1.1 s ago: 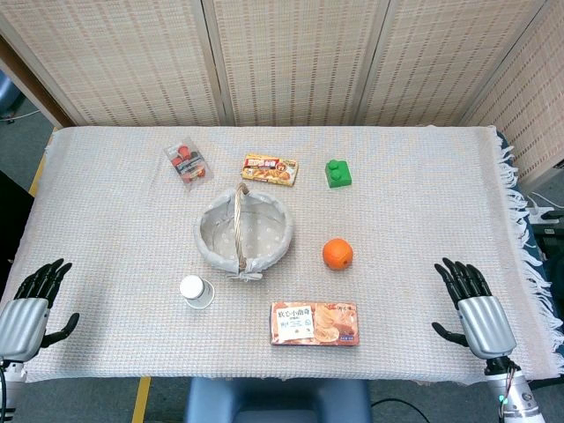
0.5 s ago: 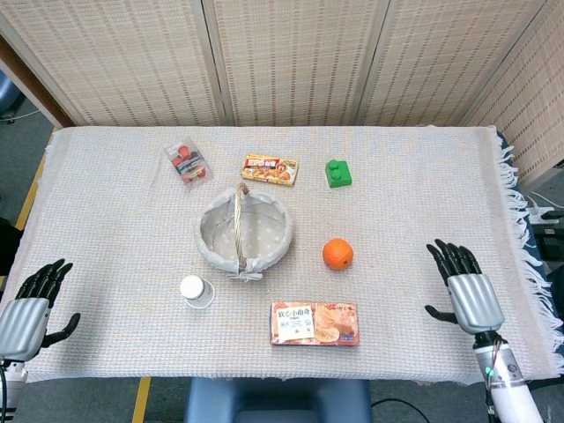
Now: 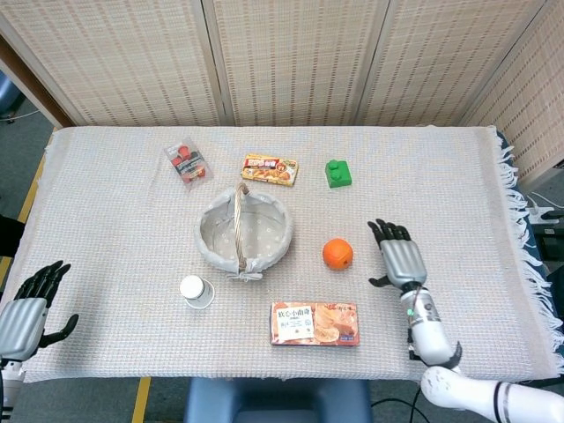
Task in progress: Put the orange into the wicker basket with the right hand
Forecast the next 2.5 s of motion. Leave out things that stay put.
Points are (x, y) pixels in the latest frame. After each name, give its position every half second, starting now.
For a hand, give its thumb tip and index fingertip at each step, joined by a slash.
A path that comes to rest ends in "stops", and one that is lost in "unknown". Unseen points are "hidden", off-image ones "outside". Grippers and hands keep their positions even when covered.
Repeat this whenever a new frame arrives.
orange: (337, 254) (337, 254) (331, 242) (289, 223) (267, 227) (255, 233)
right hand: (370, 280)/(368, 222) (336, 273)/(334, 222) (320, 257)/(321, 208) (277, 238)/(276, 191) (257, 244)/(254, 194) (264, 249)/(260, 190)

